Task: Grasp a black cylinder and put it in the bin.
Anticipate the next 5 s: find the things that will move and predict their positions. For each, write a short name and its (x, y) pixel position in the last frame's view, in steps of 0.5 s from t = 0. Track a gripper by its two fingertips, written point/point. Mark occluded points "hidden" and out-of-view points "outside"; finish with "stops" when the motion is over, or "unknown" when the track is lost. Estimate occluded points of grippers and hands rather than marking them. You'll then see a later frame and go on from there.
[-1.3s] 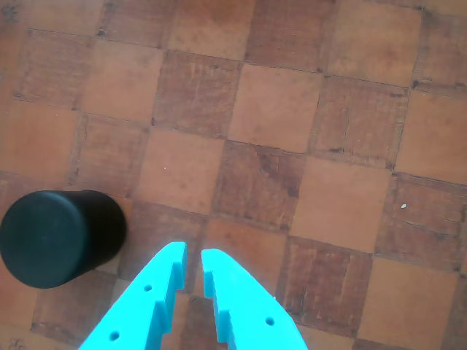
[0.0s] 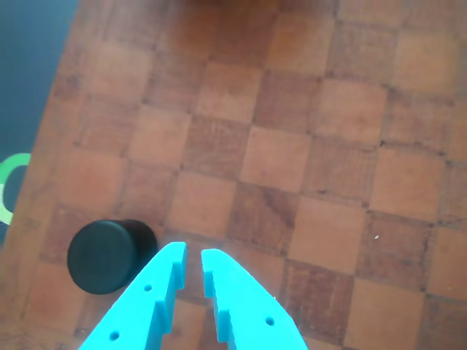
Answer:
black cylinder: (112, 254) (128, 241) (145, 252) (169, 262) (202, 248) (235, 235) (256, 240) (255, 260) (249, 265) (242, 265) (242, 265)
turquoise gripper: (181, 244)/(207, 251) (181, 244)/(207, 251) (181, 244)/(207, 251) (181, 244)/(229, 251) (181, 244)/(283, 252) (181, 244)/(337, 252) (181, 244)/(370, 252) (181, 244)/(359, 250) (181, 244)/(328, 246) (180, 244)/(302, 244) (180, 244)/(301, 244)

